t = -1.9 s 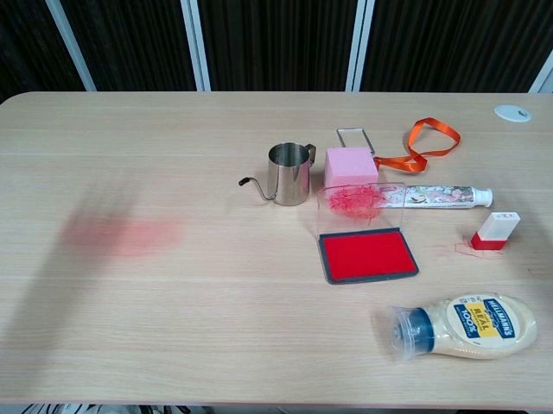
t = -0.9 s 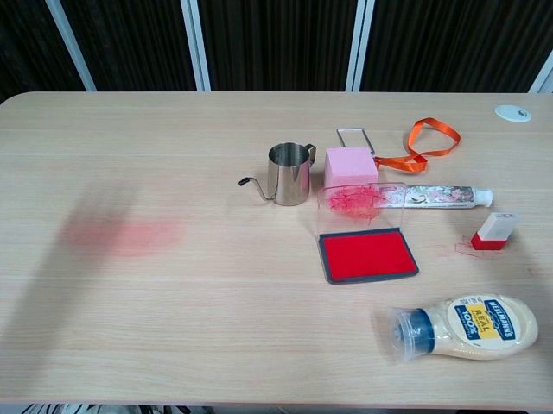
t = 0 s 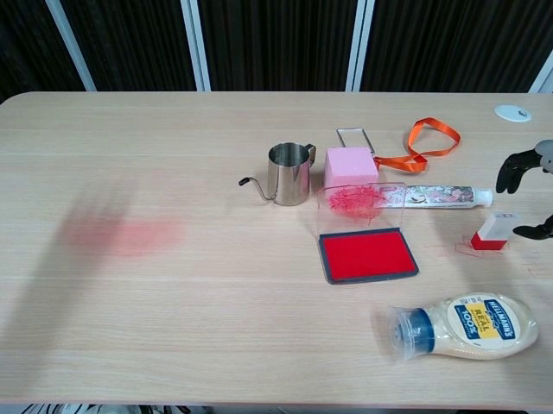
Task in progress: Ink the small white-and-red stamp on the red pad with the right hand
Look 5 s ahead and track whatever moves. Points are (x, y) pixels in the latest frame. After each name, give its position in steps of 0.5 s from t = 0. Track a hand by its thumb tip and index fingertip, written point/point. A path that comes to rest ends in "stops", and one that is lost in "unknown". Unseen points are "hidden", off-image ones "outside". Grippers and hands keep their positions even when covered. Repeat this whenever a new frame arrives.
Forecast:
white-and-red stamp: (495, 231) (495, 231) (495, 231) (495, 232) (495, 232) (493, 229) (480, 215) (439, 220) (397, 229) (377, 239) (371, 244)
robot hand: (514, 229)/(499, 191) (504, 235)/(495, 208) (497, 235)/(489, 216) (495, 234)/(489, 218) (493, 233)/(489, 219) (491, 231)/(487, 216) (480, 218)/(474, 203) (440, 224)/(432, 208) (397, 233)/(390, 216) (377, 243)/(369, 226) (371, 249)/(363, 232)

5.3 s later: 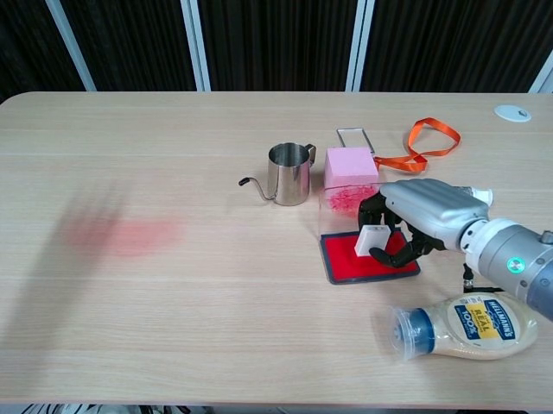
white-and-red stamp: (371, 245) (371, 245) (372, 237) (374, 242) (375, 240) (398, 215) (453, 194) (485, 203) (485, 217) (484, 221) (487, 228)
robot hand: (371, 250)/(363, 233) (370, 250)/(363, 232) (372, 242)/(365, 224) (374, 247)/(366, 229) (374, 245)/(367, 227) (397, 219)/(390, 201) (453, 198)/(446, 181) (485, 207)/(479, 190) (486, 221)/(481, 204) (484, 225)/(480, 208) (486, 231)/(482, 213)

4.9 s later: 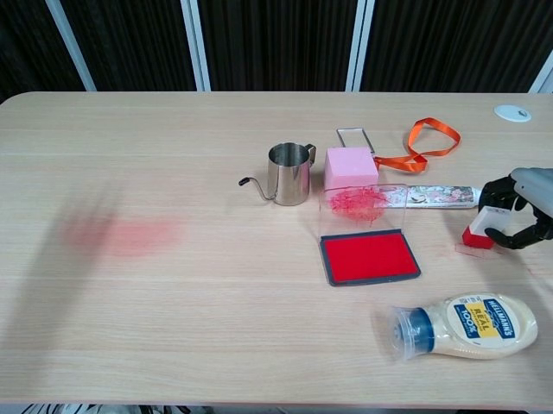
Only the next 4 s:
robot hand: (486, 230)/(482, 213) (488, 232)/(484, 215) (490, 233)/(485, 216) (489, 234)/(485, 218) (490, 237)/(486, 221) (493, 247)/(484, 219) (501, 257)/(476, 179) (534, 215)/(499, 115) outside

